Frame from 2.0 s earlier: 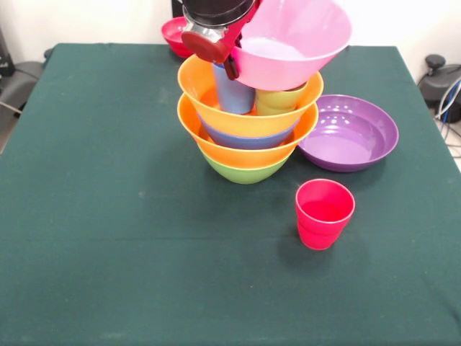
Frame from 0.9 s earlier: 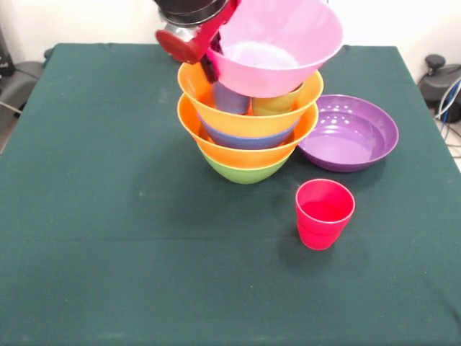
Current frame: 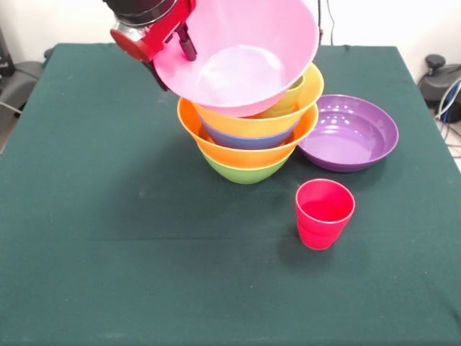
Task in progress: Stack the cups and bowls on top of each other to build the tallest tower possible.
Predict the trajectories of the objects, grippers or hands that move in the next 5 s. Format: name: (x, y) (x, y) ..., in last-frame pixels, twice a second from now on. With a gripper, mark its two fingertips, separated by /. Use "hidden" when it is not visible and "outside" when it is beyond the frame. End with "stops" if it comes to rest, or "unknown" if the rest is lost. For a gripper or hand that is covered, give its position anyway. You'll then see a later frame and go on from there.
large pink bowl: (237, 50) (238, 52) (243, 53) (256, 54) (258, 55) (256, 55) stops
gripper: (193, 59)/(175, 81) (193, 51)/(176, 72) (199, 44)/(181, 66) (212, 45)/(194, 67) (211, 49)/(193, 71) (200, 62)/(182, 84) (193, 68)/(174, 91) (191, 49)/(172, 73) (199, 6)/(182, 33) outside/(205, 24) (251, 26)/(232, 54)

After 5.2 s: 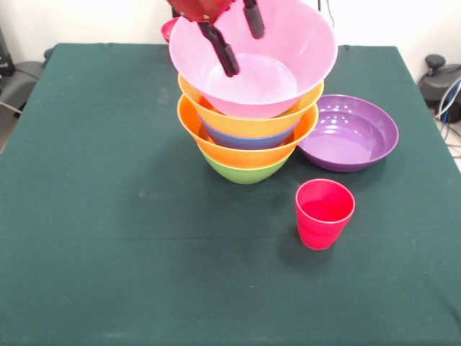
large pink bowl: (253, 54) (253, 54) (253, 54) (253, 54) (253, 54) (253, 54) (253, 54) (253, 54) (253, 54) (260, 53) (273, 53)
gripper: (259, 33)/(240, 61) (320, 38)/(306, 65) (375, 33)/(365, 61) (384, 55)/(375, 82) (368, 94)/(358, 117) (354, 99)/(346, 121) (355, 99)/(349, 121) (362, 97)/(357, 119) (354, 100)/(350, 121) (349, 106)/(347, 127) (363, 102)/(364, 123)

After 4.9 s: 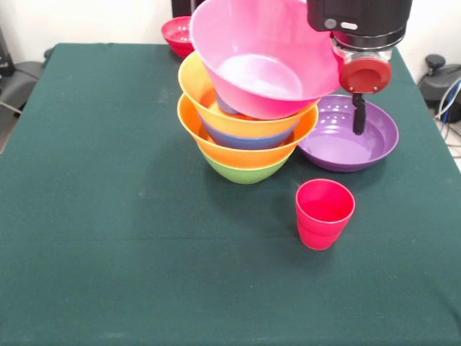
large pink bowl: (272, 53) (285, 52) (286, 52) (272, 55) (249, 54) (243, 53) stops
gripper: (359, 104)/(359, 125) (373, 97)/(375, 118) (377, 92)/(380, 113) (367, 84)/(368, 105) (346, 63)/(346, 86) (336, 57)/(336, 80) (336, 58)/(336, 81) (348, 55)/(349, 78) (364, 51)/(367, 74) (369, 57)/(372, 79) (394, 75)/(402, 95)

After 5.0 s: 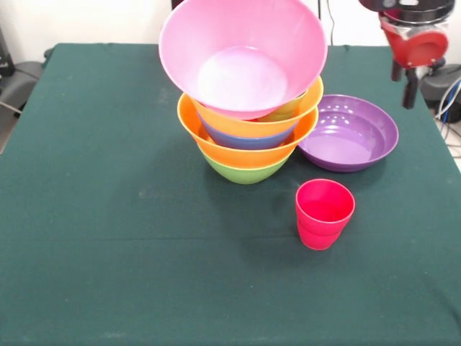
gripper: (404, 78)/(413, 98) (410, 92)/(423, 110) (385, 110)/(398, 127) (365, 120)/(377, 137) (362, 124)/(374, 140) (368, 124)/(381, 140) (356, 138)/(370, 152) (345, 144)/(358, 158) (346, 144)/(359, 159) (346, 144)/(359, 159) (356, 146)/(370, 160)

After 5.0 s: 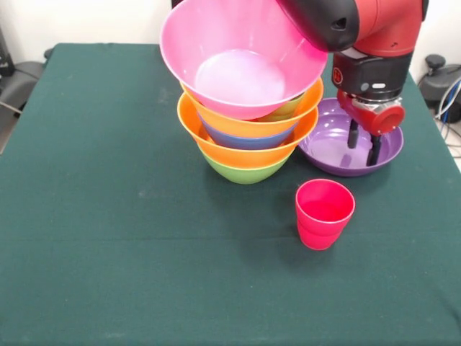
gripper: (353, 145)/(367, 159) (369, 148)/(385, 161) (381, 154)/(399, 166) (386, 154)/(403, 166) (393, 153)/(409, 167) (391, 155)/(404, 171) (378, 161)/(388, 178) (360, 167)/(368, 185) (356, 171)/(364, 189) (349, 170)/(356, 188) (346, 169)/(352, 187)

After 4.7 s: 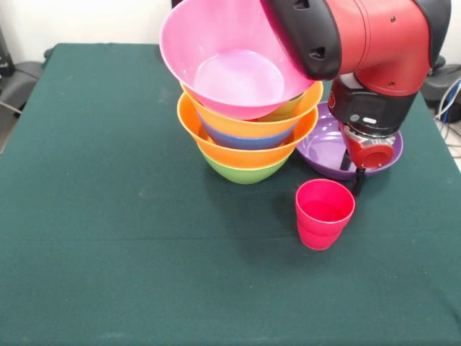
shallow purple bowl: (348, 141) (348, 136) (346, 132) (346, 128) (348, 125) (347, 125) (358, 118) (374, 106) (401, 91) (443, 90) (460, 86)
gripper: (347, 169)/(354, 188) (349, 171)/(350, 176) (344, 162)/(345, 165) (346, 153)/(346, 154) (351, 151)/(352, 151) (352, 150)/(352, 151) (359, 145)/(359, 145) (375, 122)/(375, 122) (407, 110)/(407, 110) outside outside

